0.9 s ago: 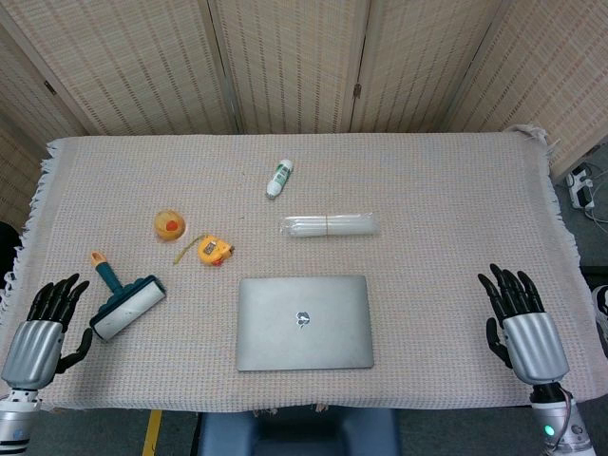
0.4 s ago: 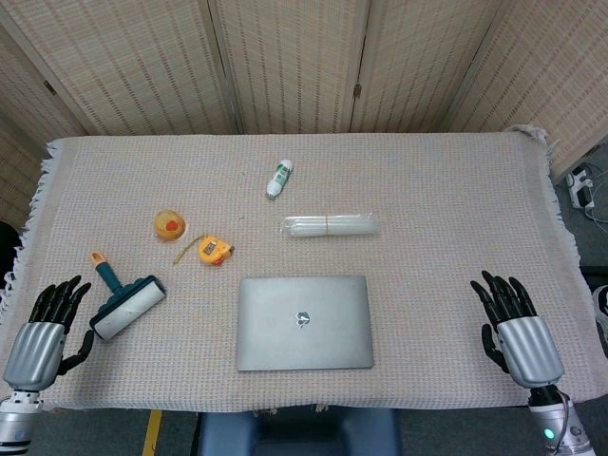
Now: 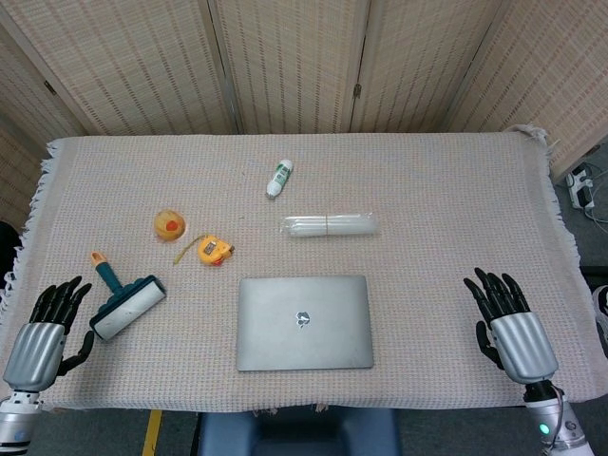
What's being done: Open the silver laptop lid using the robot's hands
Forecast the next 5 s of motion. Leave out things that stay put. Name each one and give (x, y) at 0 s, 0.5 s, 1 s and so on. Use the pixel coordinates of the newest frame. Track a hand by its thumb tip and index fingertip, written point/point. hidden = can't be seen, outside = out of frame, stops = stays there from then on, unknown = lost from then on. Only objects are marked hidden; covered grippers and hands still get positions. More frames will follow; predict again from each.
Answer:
silver laptop: (304, 323) (304, 323) (304, 323) (304, 323) (304, 322) (302, 317) (299, 308) (296, 296) (296, 289) stops
left robot hand: (91, 332)/(91, 284) (104, 334)/(108, 288) (111, 337)/(117, 292) (113, 339)/(119, 294) (111, 340)/(118, 295) (111, 341)/(117, 295) (118, 341)/(126, 299) (137, 354)/(153, 315) (177, 366)/(200, 328) (211, 358)/(236, 324) (226, 352)/(252, 320)
right robot hand: (480, 321)/(465, 278) (411, 344)/(386, 305) (348, 363)/(315, 328) (316, 372)/(280, 341) (306, 372)/(270, 343) (300, 365)/(264, 338) (293, 353)/(260, 329) (288, 339)/(256, 315) (287, 329)/(257, 302) (286, 326)/(257, 298) (287, 324)/(258, 296)

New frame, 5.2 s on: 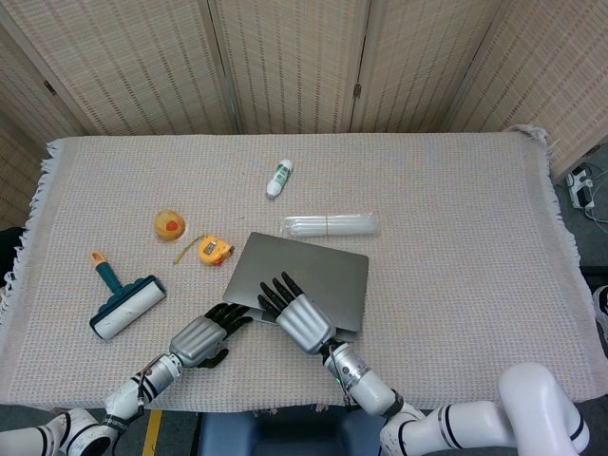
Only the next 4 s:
silver laptop: (297, 284) (295, 280) (294, 279) (292, 278) (292, 269) (293, 256) stops
left robot hand: (227, 350)/(253, 319) (226, 349)/(252, 317) (225, 349)/(250, 317) (224, 350)/(249, 319) (224, 351)/(249, 319) (224, 351)/(249, 319) (223, 352)/(249, 321) (202, 335)/(224, 299) (138, 316)/(148, 272)
right robot hand: (287, 324)/(258, 295) (292, 319)/(267, 290) (299, 303)/(275, 271) (315, 270)/(297, 233) (334, 235)/(321, 195) (349, 207)/(342, 164) (358, 195)/(351, 152) (393, 218)/(378, 176) (465, 278)/(450, 233)

